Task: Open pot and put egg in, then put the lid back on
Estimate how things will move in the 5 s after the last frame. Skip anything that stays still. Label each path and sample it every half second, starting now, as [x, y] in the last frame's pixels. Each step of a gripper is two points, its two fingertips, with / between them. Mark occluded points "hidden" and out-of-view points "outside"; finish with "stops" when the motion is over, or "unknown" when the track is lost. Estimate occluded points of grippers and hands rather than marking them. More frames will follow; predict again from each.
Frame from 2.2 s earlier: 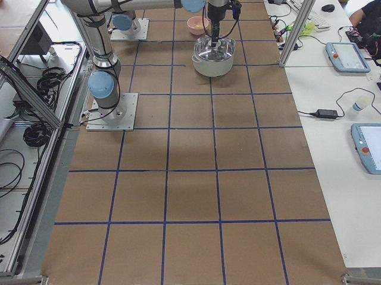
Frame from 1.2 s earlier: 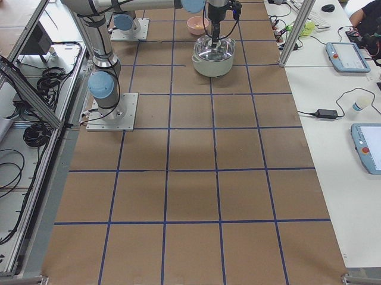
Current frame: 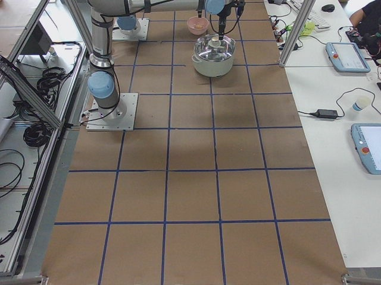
robot's left gripper: [200, 10]/[200, 17] [198, 17]/[197, 24] [198, 20]/[197, 27] [198, 21]/[196, 27] [198, 20]/[197, 27] [199, 21]/[198, 28] [198, 23]/[199, 30] [198, 25]/[199, 30] [199, 26]/[199, 30] [201, 23]/[202, 27] [206, 16]/[206, 19]
robot's right gripper: [222, 29]/[221, 39] [220, 30]/[219, 40] [218, 34]/[218, 44] [216, 36]/[217, 45] [214, 38]/[215, 46] [216, 39]/[216, 44] [218, 36]/[218, 41] [214, 39]/[215, 45] stops

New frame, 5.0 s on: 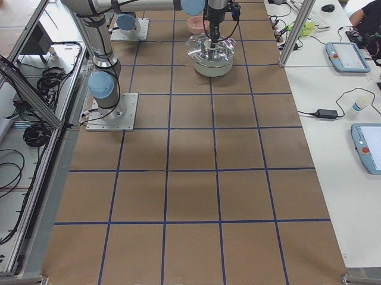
glass pot lid: [210, 49] [210, 49] [210, 48] [211, 48] [211, 48] [211, 48] [214, 46] stops
robot's left gripper: [206, 16]/[206, 19] [212, 16]/[212, 20] [217, 24]/[217, 29] [217, 33]/[217, 38] [217, 38]/[216, 43] [215, 38]/[214, 44] [218, 18]/[217, 27] outside outside outside outside
robot's right gripper: [212, 41]/[213, 47] [212, 40]/[213, 47] [212, 40]/[213, 47] [213, 40]/[214, 47] [212, 40]/[213, 46] [213, 41]/[214, 47] [214, 40]/[215, 46] [219, 34]/[220, 41] [222, 32]/[221, 38] [220, 34]/[220, 39] [218, 35]/[218, 41]

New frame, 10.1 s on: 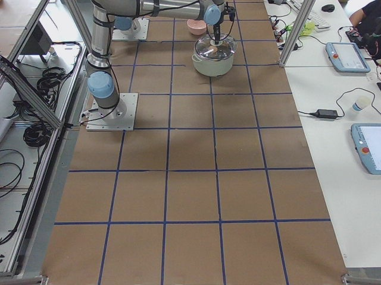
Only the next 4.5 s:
robot's right gripper: [216, 39]/[217, 44] [216, 39]/[217, 44] [216, 39]/[217, 44] [216, 39]/[217, 44] [215, 39]/[216, 44] [215, 39]/[216, 44] [216, 37]/[217, 44] [217, 33]/[219, 43] [213, 38]/[214, 49] [208, 42]/[208, 54]

